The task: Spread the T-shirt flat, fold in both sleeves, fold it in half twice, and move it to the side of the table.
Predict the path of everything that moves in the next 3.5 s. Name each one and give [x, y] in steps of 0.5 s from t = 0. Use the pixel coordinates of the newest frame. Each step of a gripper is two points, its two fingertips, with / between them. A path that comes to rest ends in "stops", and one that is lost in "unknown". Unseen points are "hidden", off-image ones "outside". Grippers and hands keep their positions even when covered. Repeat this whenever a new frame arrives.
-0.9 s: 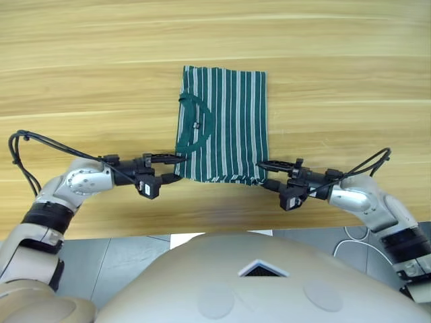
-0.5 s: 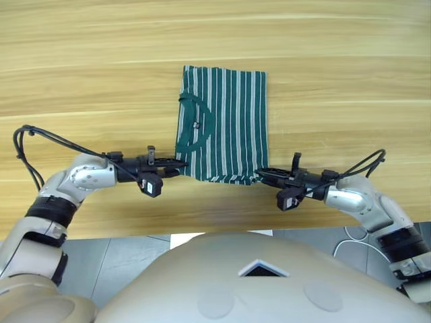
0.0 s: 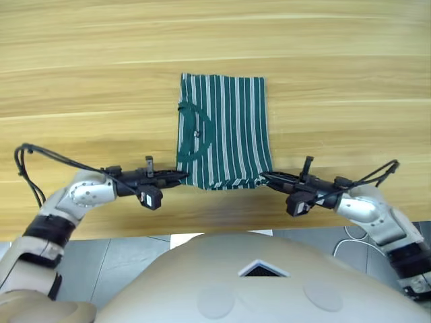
green striped T-shirt: [224, 132] [229, 105] [232, 90] [229, 87] [242, 86] [303, 94] [364, 103] [412, 109]
left gripper: [190, 174]/[187, 179] [201, 116]/[199, 121] [194, 83]/[193, 87] [188, 73]/[190, 81] [157, 39]/[174, 59] [129, 47]/[152, 59] [100, 54]/[131, 59] [77, 60]/[114, 59]
right gripper: [259, 174]/[261, 179] [279, 113]/[277, 118] [277, 53]/[275, 58] [267, 43]/[262, 54] [273, 22]/[257, 56] [328, 51]/[315, 73] [382, 79]/[373, 90] [425, 102]/[420, 104]

